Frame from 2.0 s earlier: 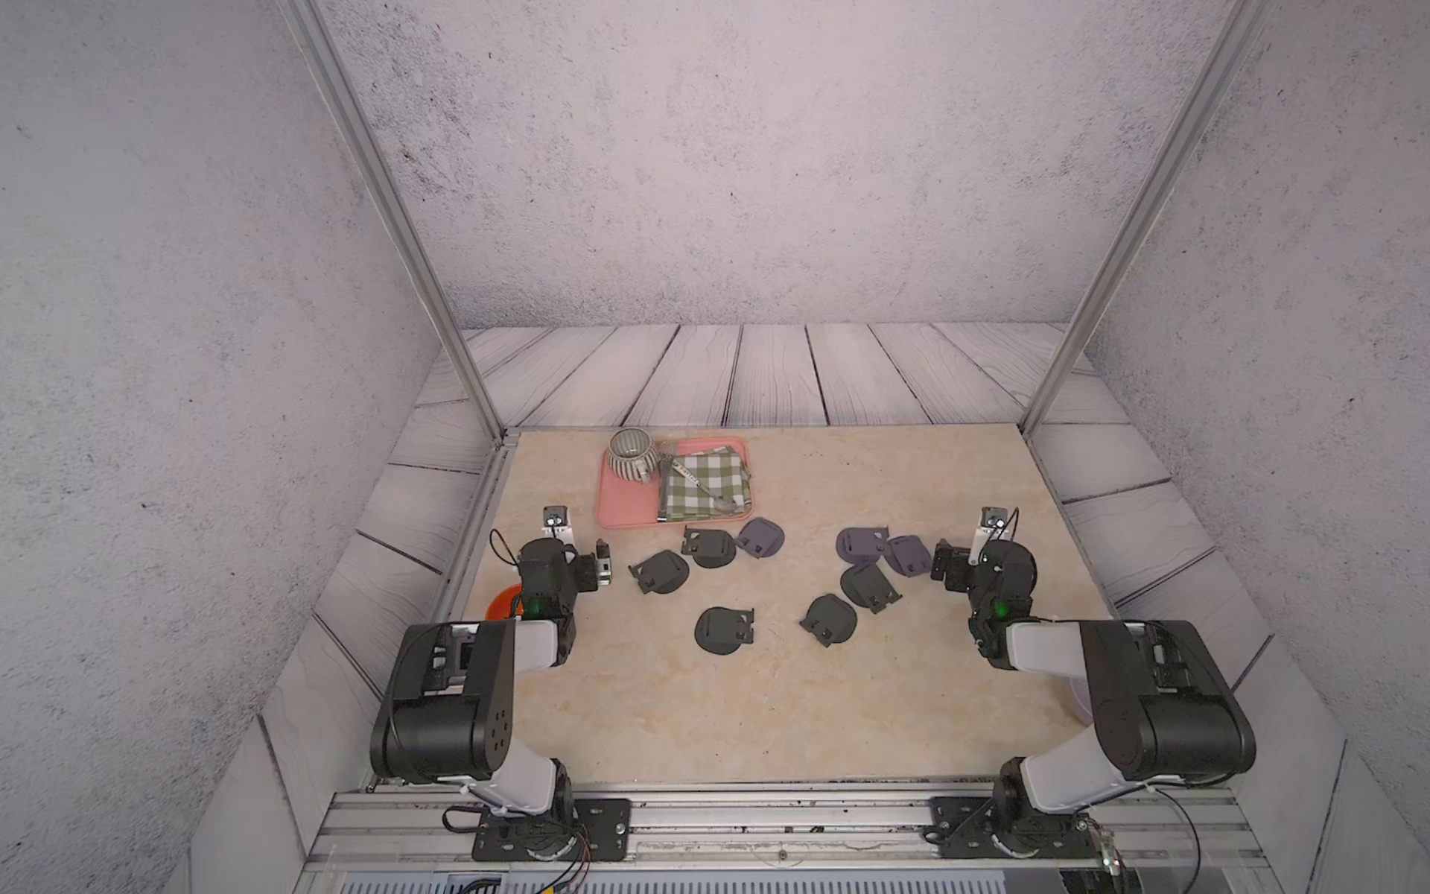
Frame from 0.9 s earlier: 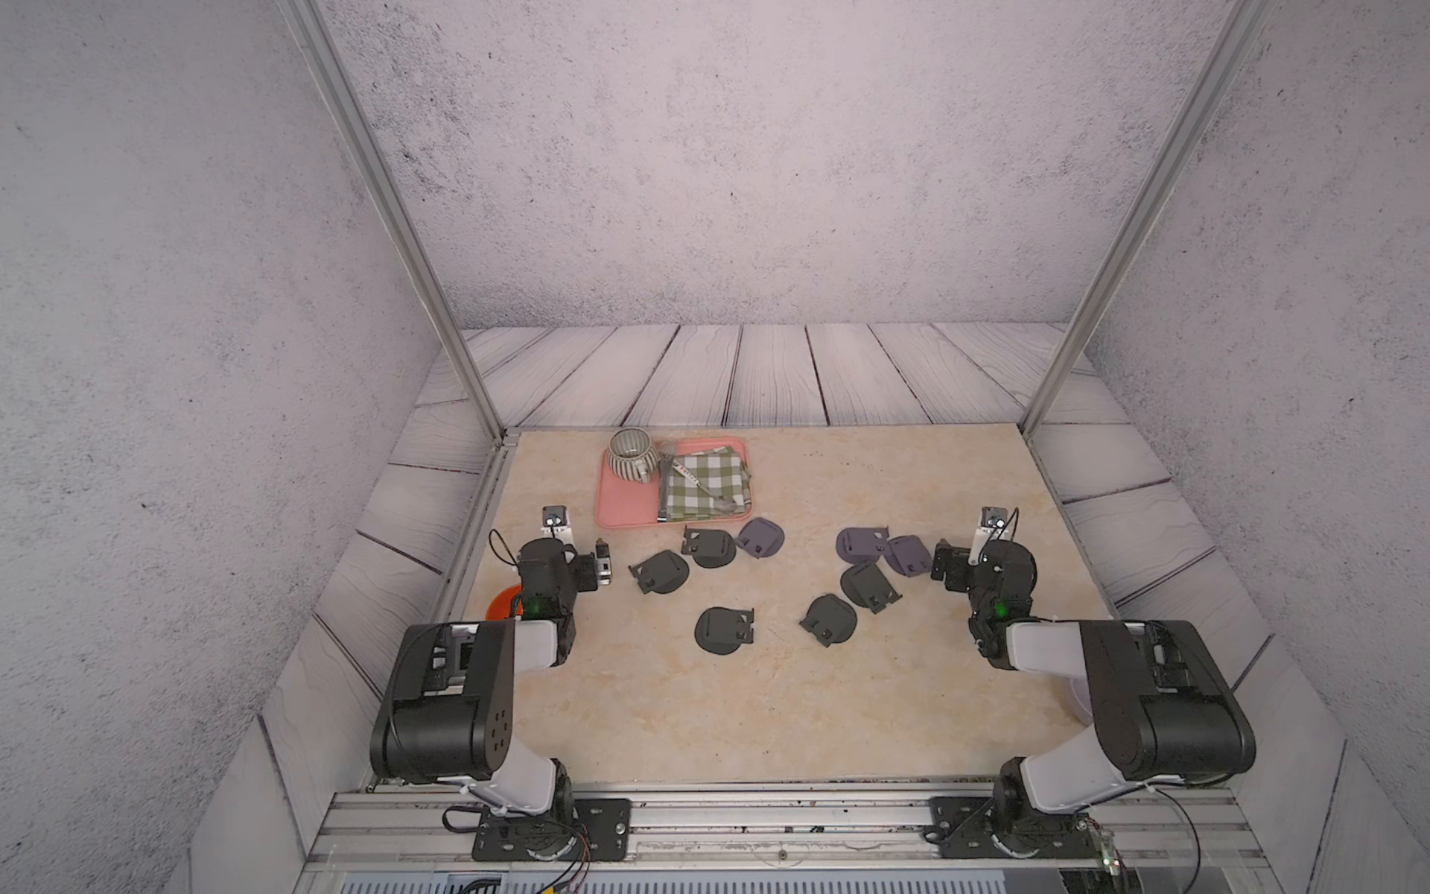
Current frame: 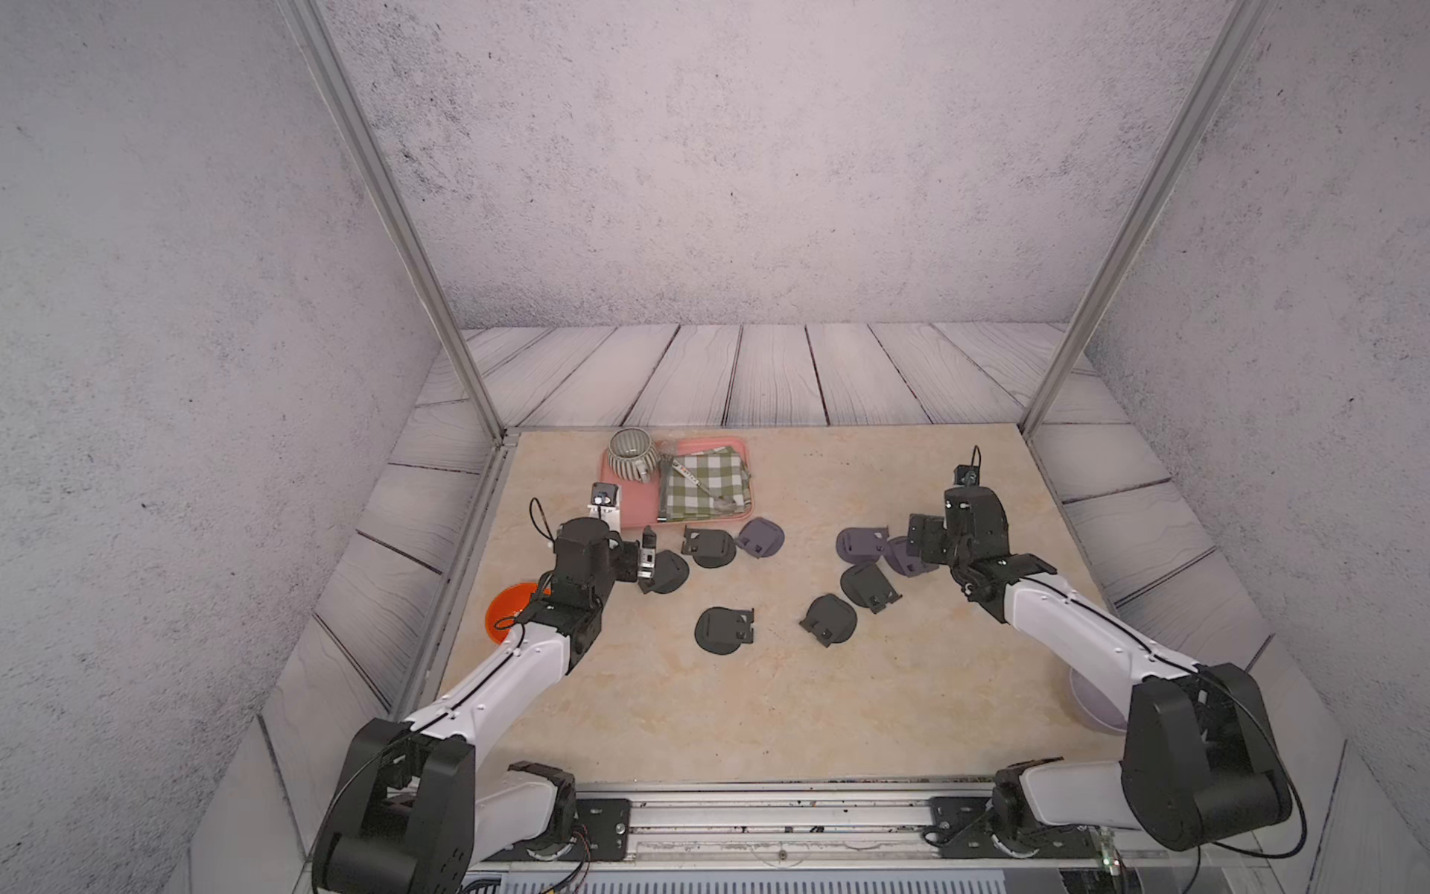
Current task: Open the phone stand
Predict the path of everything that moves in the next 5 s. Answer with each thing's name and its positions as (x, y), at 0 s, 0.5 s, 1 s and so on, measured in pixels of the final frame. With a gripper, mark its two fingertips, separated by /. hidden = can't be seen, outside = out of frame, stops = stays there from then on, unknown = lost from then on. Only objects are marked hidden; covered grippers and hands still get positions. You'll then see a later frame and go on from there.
dark gray phone stand: (869, 586) (869, 586) (869, 586) (869, 586) (869, 586) (869, 586) (865, 584) (858, 580) (839, 581) (813, 586) (807, 586)
robot's left gripper: (590, 524)/(648, 530) (620, 537)/(675, 542) (633, 539)/(685, 540) (665, 569)/(717, 578) (666, 571)/(720, 585) (667, 577)/(720, 591) (671, 576)/(725, 588) (703, 569)/(752, 585) (752, 578)/(788, 593) (771, 582)/(801, 591) (776, 575)/(794, 577)
robot's right gripper: (917, 524)/(976, 531) (909, 557)/(968, 563) (884, 578)/(942, 577) (868, 595)/(917, 590) (852, 594)/(900, 587) (858, 597)/(890, 592) (863, 588)/(895, 583) (854, 594)/(885, 591) (835, 597)/(864, 589) (808, 608)/(836, 594) (798, 607)/(827, 591)

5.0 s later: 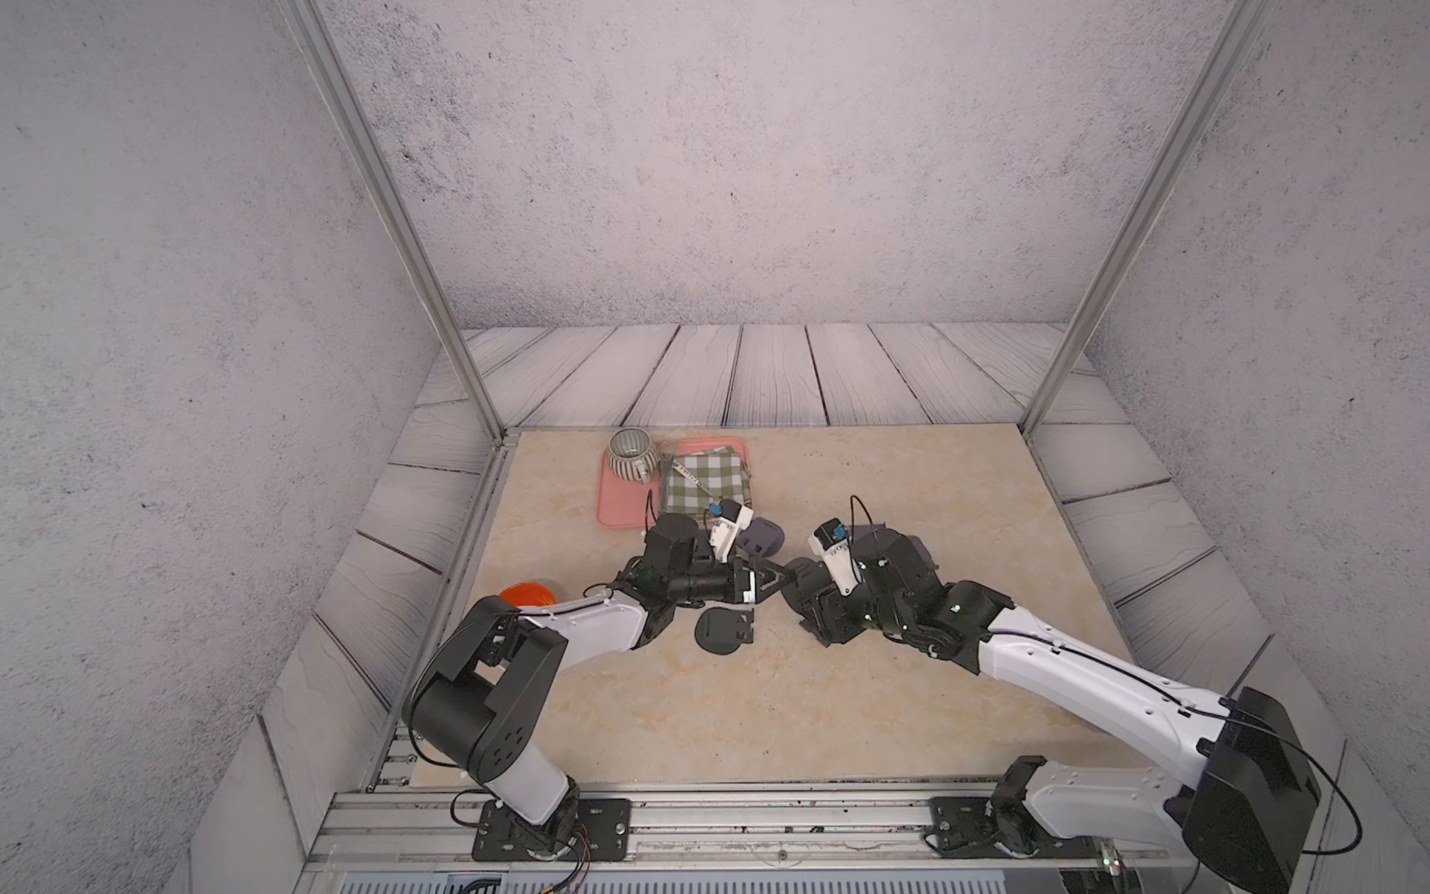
dark gray phone stand: (807, 586) (804, 583) (791, 582) (778, 581) (763, 590) stops
robot's left gripper: (776, 575)/(794, 577) (799, 576)/(799, 576) (787, 573)/(787, 573) (758, 576)/(759, 576) (757, 580)/(758, 580) (739, 599)/(739, 599) (738, 600)/(738, 600) (736, 603)/(736, 604) (736, 600)/(737, 600) (734, 598)/(734, 598) (737, 585)/(738, 585)
robot's right gripper: (798, 607)/(827, 591) (800, 603)/(830, 587) (794, 600)/(823, 582) (774, 603)/(801, 584) (775, 608)/(802, 588) (760, 596)/(804, 565) (748, 603)/(789, 573) (738, 616)/(777, 584) (740, 612)/(770, 587) (740, 605)/(765, 585) (743, 591)/(772, 569)

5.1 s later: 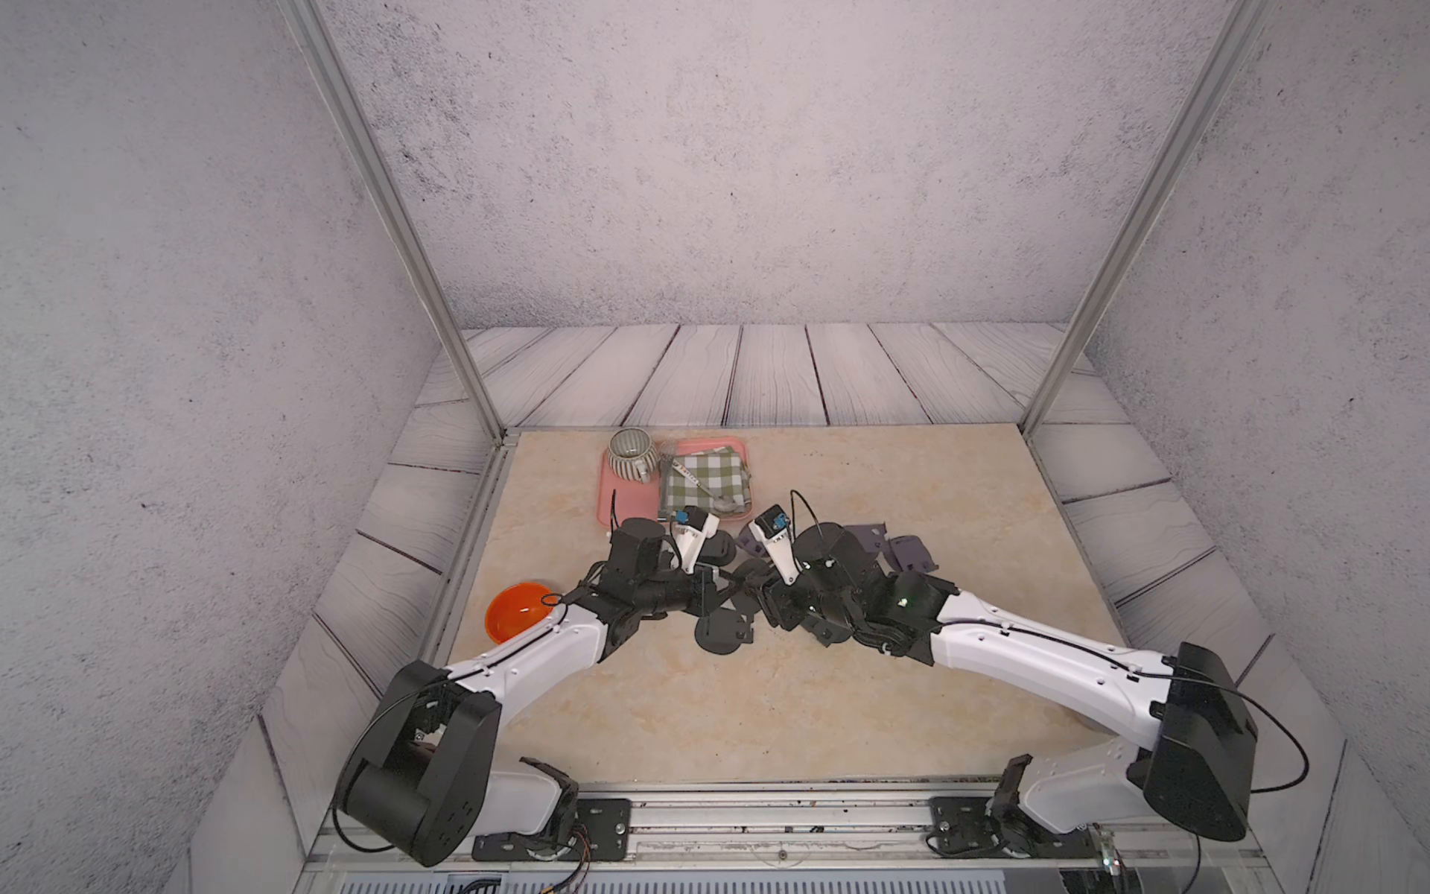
dark gray phone stand: (755, 595) (764, 590) (728, 570) (730, 572) (738, 582) (745, 587) (752, 585) (770, 572) (795, 552) stops
robot's left gripper: (739, 582)/(740, 582) (750, 582)/(751, 582) (713, 568)/(714, 567) (717, 570)/(717, 570) (727, 576)/(728, 576) (733, 580)/(733, 580) (729, 580)/(735, 578) (700, 578)/(731, 574) (643, 580)/(690, 571) (625, 583)/(676, 576) (625, 588)/(676, 581)
robot's right gripper: (746, 587)/(775, 564) (763, 594)/(794, 571) (749, 601)/(800, 562) (742, 595)/(791, 558) (732, 591)/(775, 558) (733, 577)/(761, 557) (736, 572)/(763, 553) (758, 553)/(787, 538) (781, 526)/(814, 520) (789, 530)/(821, 528) (784, 532)/(826, 531)

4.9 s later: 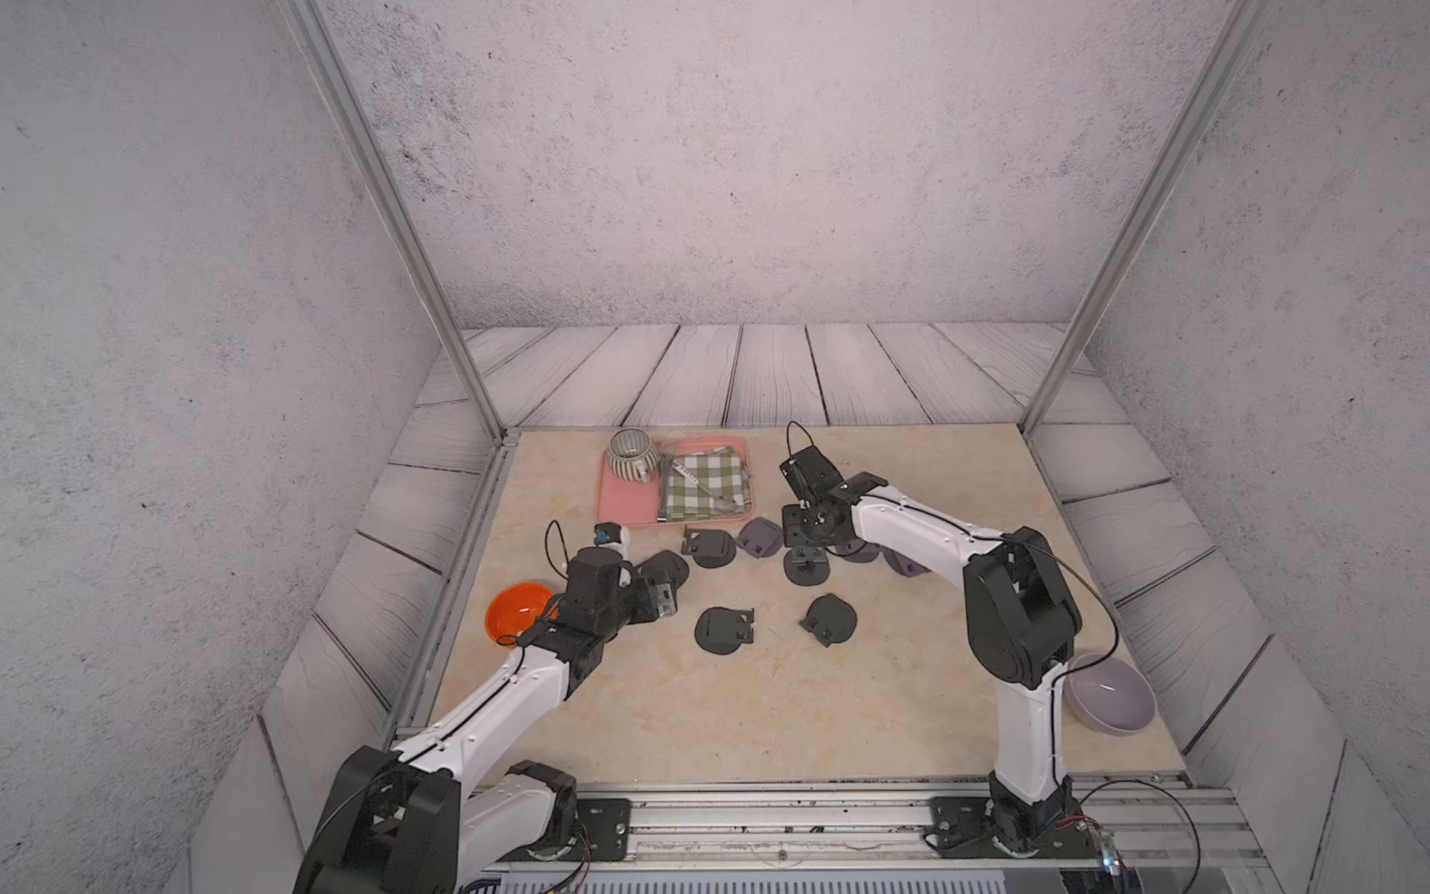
purple phone stand: (907, 554) (907, 554) (907, 554) (907, 554) (907, 554) (907, 554) (907, 554) (909, 552) (912, 546) (879, 549) (847, 553)
robot's left gripper: (625, 586)/(676, 579) (626, 588)/(677, 582) (626, 592)/(677, 587) (641, 596)/(692, 595) (659, 591)/(710, 596) (672, 594)/(722, 601) (700, 590)/(745, 604) (712, 592)/(755, 608) (721, 579)/(763, 595) (727, 573)/(767, 588) (734, 563)/(771, 574)
robot's right gripper: (789, 532)/(821, 531) (781, 531)/(833, 530) (803, 511)/(859, 512) (854, 532)/(910, 533) (882, 547)/(936, 552) (886, 562)/(938, 567) (889, 566)/(924, 569) (893, 566)/(925, 569) (898, 560)/(931, 563) (871, 564)/(905, 562) (835, 571)/(866, 564)

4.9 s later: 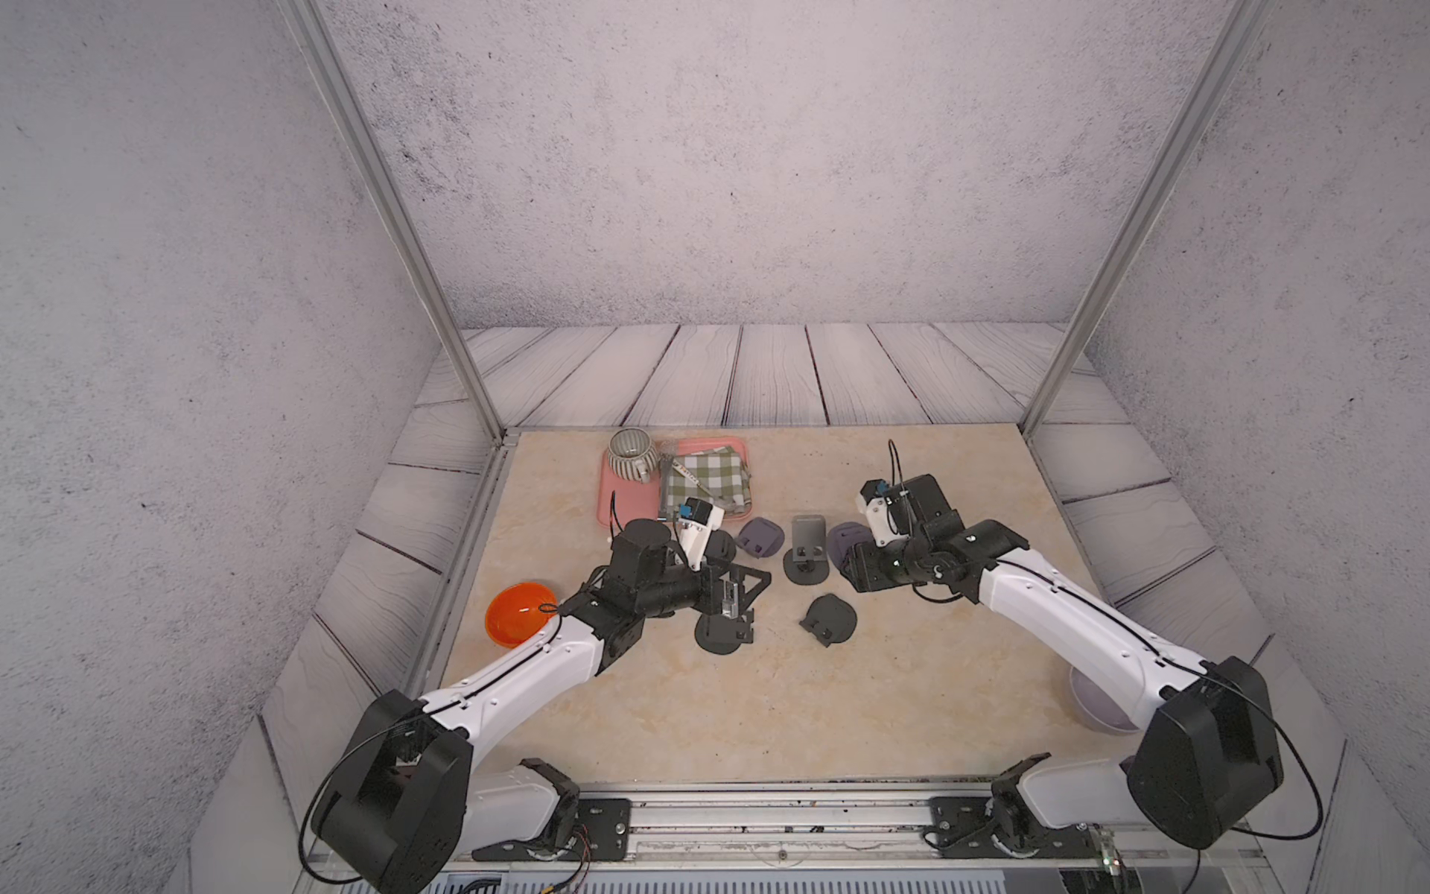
purple phone stand: (854, 552) (821, 558) (798, 561) (788, 561) (783, 557) (780, 557) (775, 563) (770, 583) stops
robot's left gripper: (731, 566)/(770, 578) (742, 557)/(775, 562) (753, 556)/(779, 556) (768, 551)/(777, 551) (772, 547)/(773, 547) (770, 550)/(770, 551) (774, 549)/(774, 549) (757, 578)/(758, 579) stops
robot's right gripper: (842, 570)/(874, 564) (809, 580)/(839, 570) (785, 593)/(814, 578) (780, 587)/(809, 570) (777, 582)/(808, 564) (780, 585)/(811, 567) (785, 584)/(816, 565) (752, 569)/(798, 537) (747, 589)/(791, 558) (747, 580)/(785, 557) (749, 580)/(775, 565)

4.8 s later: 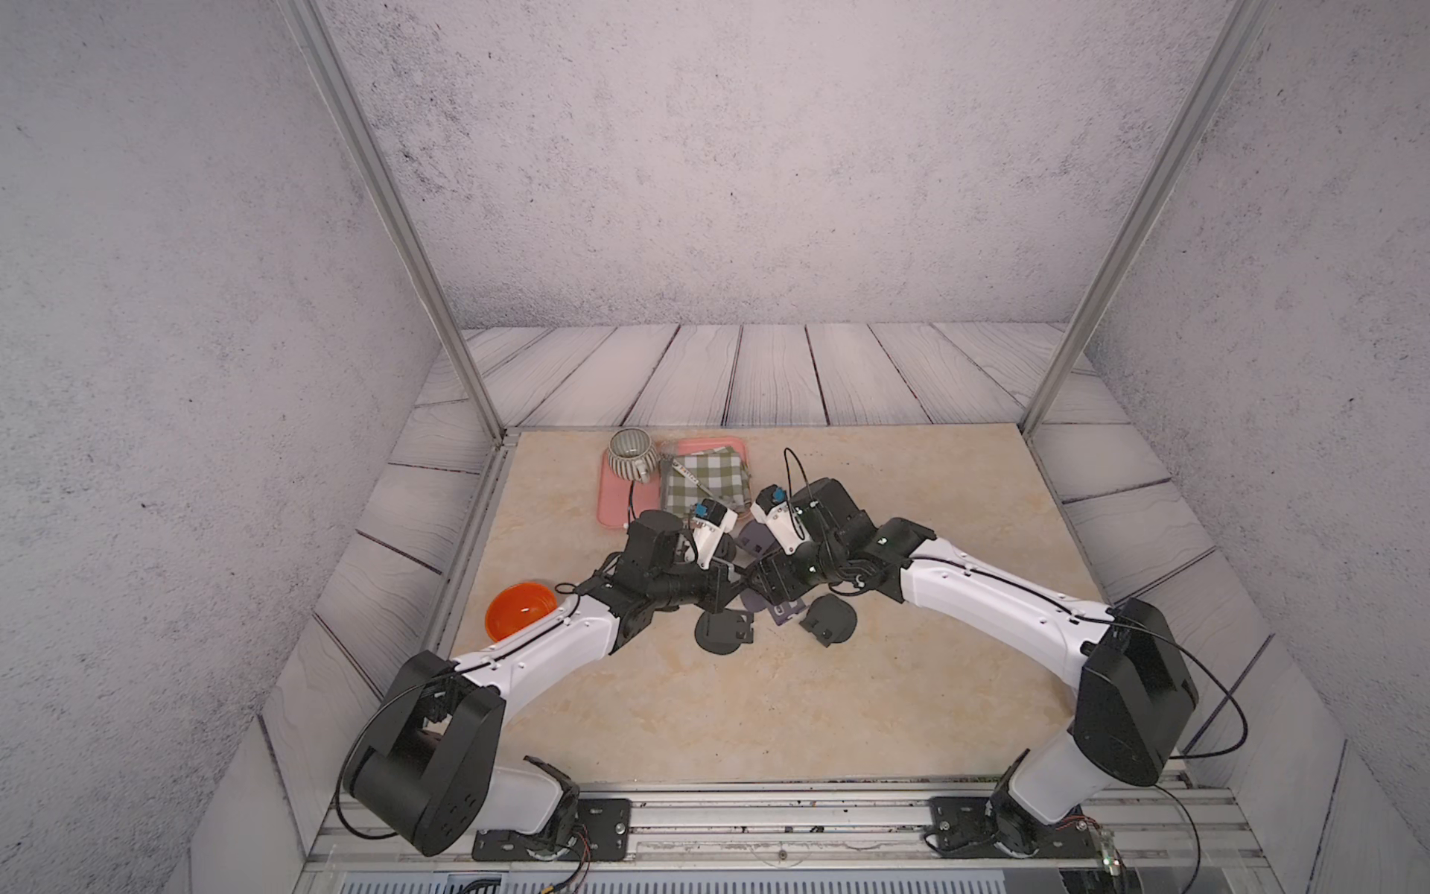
purple phone stand: (766, 592) (769, 586) (772, 579) (772, 571) (761, 567) (750, 564) (744, 560) (750, 555) (752, 554) (758, 550) (765, 546)
robot's left gripper: (755, 577)/(755, 578) (753, 576)/(754, 577) (765, 563)/(765, 563) (765, 557)/(766, 557) (761, 554)/(762, 554) (722, 546)/(723, 546) (728, 552)/(729, 552) (736, 546)/(737, 546) (738, 545)/(738, 545) (733, 545)/(743, 545) (684, 546)/(726, 544)
robot's right gripper: (748, 581)/(779, 562) (750, 580)/(776, 565) (766, 564)/(795, 549) (778, 559)/(808, 543) (783, 561)/(813, 546) (776, 569)/(825, 544) (762, 579)/(808, 554) (754, 574)/(798, 550) (754, 567)/(783, 551) (756, 564)/(784, 549) (758, 554)/(789, 542)

